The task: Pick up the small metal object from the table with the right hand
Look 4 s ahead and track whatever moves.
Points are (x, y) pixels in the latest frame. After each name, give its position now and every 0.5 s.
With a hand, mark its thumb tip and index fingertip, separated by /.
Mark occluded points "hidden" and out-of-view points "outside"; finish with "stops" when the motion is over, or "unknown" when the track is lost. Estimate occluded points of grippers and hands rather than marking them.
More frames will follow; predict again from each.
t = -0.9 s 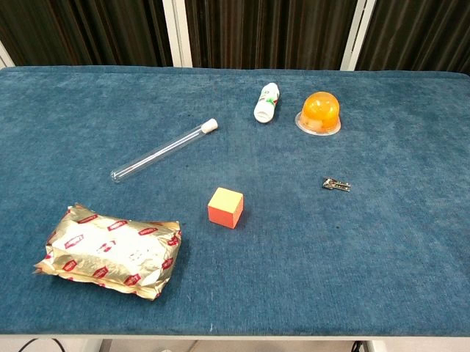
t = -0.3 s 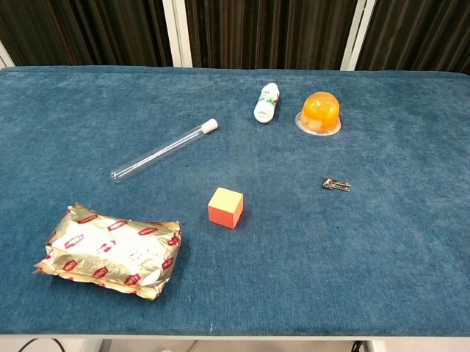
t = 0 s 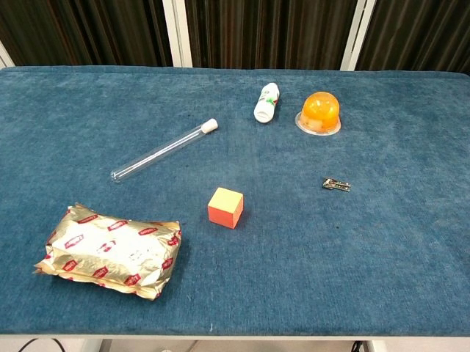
right robot hand: outside outside (416, 199)/(387, 159) (368, 189)/(358, 164) (347, 183)/(342, 161) (339, 181)/(337, 167) (328, 183)/(328, 175) (323, 182)/(328, 177) (326, 172)/(334, 168)

